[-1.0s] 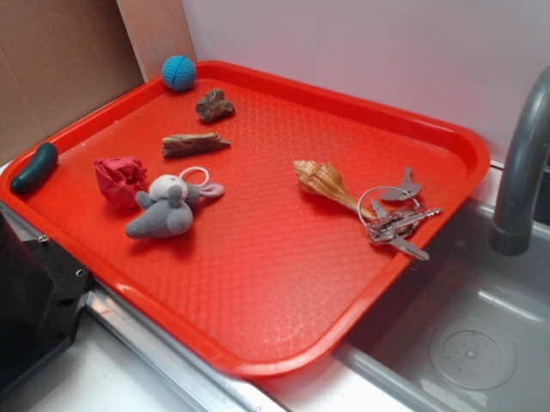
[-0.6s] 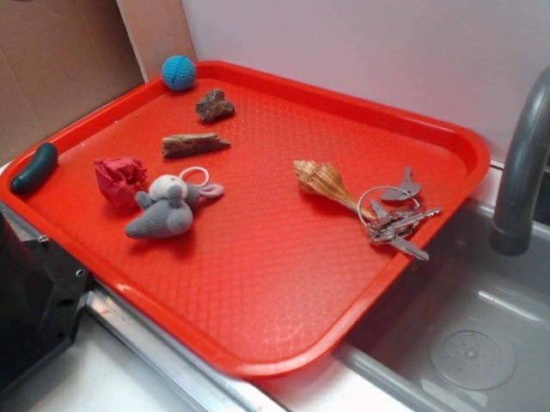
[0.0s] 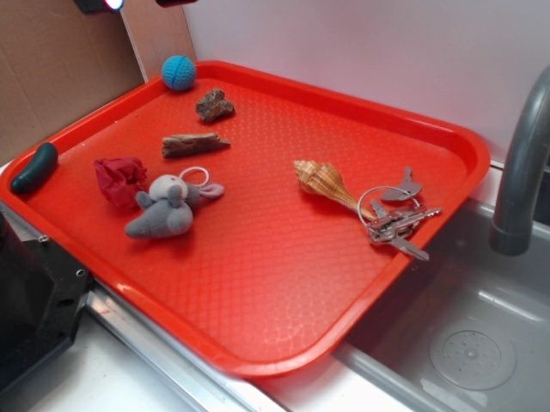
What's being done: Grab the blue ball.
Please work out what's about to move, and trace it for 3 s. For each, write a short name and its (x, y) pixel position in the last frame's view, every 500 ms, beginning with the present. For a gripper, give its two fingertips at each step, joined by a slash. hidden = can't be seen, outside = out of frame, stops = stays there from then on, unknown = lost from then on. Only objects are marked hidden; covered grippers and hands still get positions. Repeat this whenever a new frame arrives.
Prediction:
blue ball: (179, 73) (179, 73) (179, 73) (175, 73) (172, 74) (158, 61) (137, 39)
robot's right gripper: (111, 13)/(172, 6) (131, 43)/(186, 30) (152, 58)/(204, 48) (162, 72)/(211, 62) (156, 78)/(204, 70) (157, 77)/(189, 73) (128, 40)/(157, 40)

